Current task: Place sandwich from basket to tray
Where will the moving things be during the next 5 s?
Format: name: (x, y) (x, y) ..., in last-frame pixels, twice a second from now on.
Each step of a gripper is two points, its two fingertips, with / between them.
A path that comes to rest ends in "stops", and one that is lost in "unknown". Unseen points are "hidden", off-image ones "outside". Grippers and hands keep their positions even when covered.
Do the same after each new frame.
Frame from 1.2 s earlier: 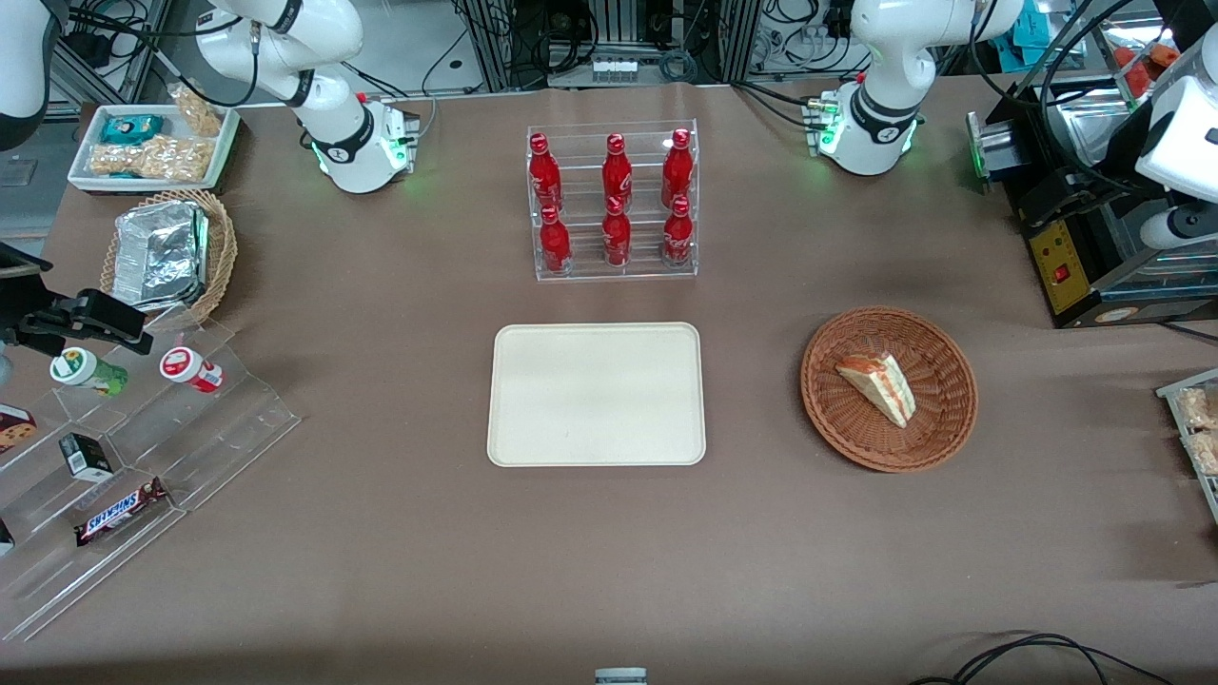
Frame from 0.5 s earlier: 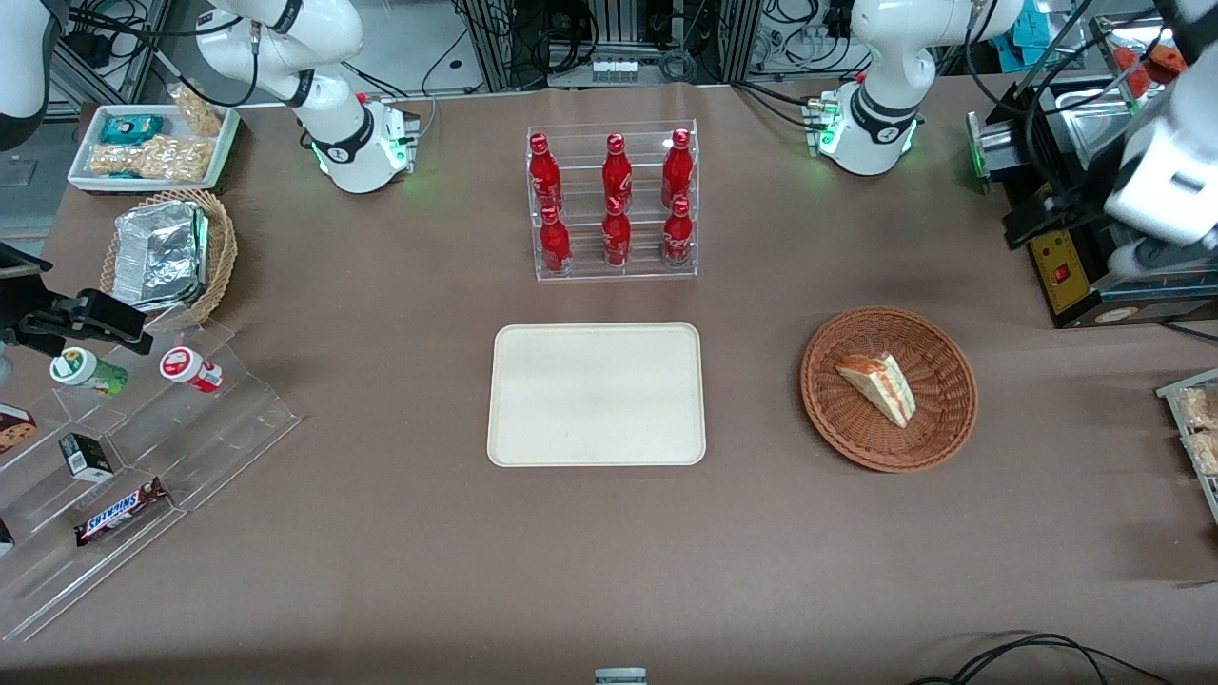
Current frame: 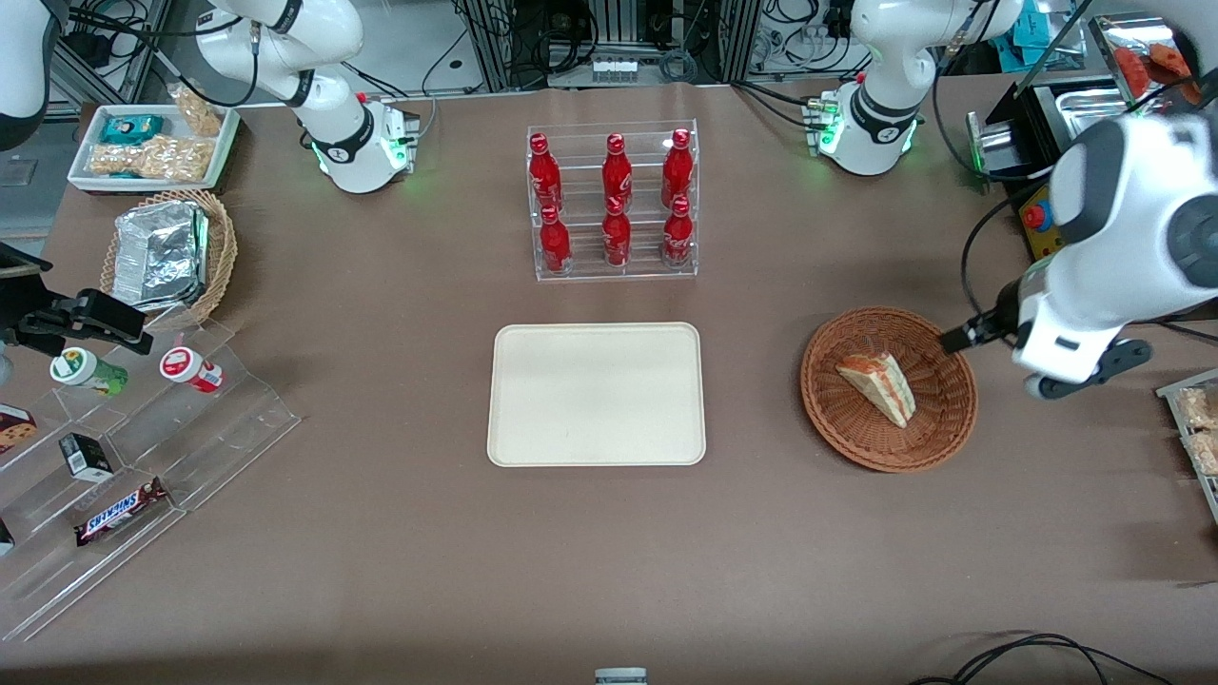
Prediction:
triangular sandwich: (877, 386) (877, 386) (877, 386) (877, 386) (868, 385) (800, 380) (733, 374) (645, 376) (607, 384) stops
gripper: (949, 342)/(1008, 317) (913, 405)/(951, 367) (889, 407)/(920, 370) (874, 408)/(902, 372) (856, 401)/(875, 374) (872, 385)/(882, 376) (753, 343)/(762, 341) (639, 349)/(648, 348) (599, 368)/(615, 366) (588, 387)/(629, 379) (608, 369)/(664, 352)

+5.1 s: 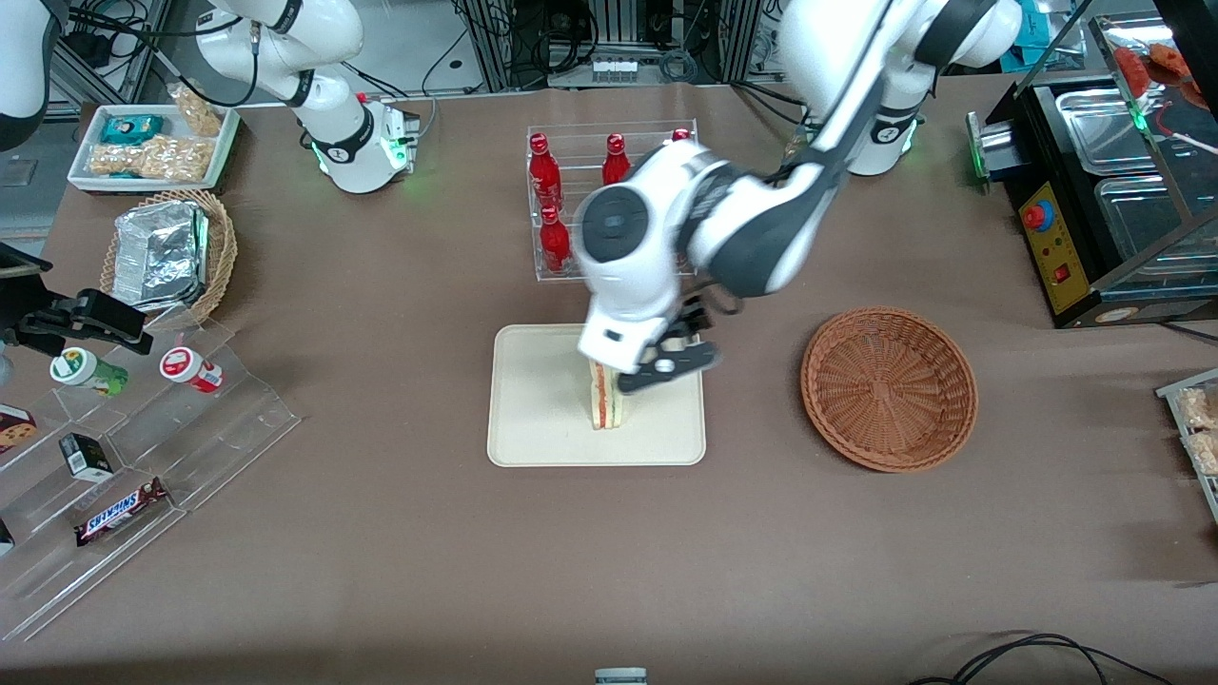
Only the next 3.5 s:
gripper: (631, 361)/(689, 340) (823, 343)/(891, 323) (885, 333)/(954, 311) (944, 330)/(1009, 307) (980, 270)/(1057, 258) (1021, 200)/(1105, 184) (1022, 210)/(1103, 192) (1035, 232)/(1117, 213)

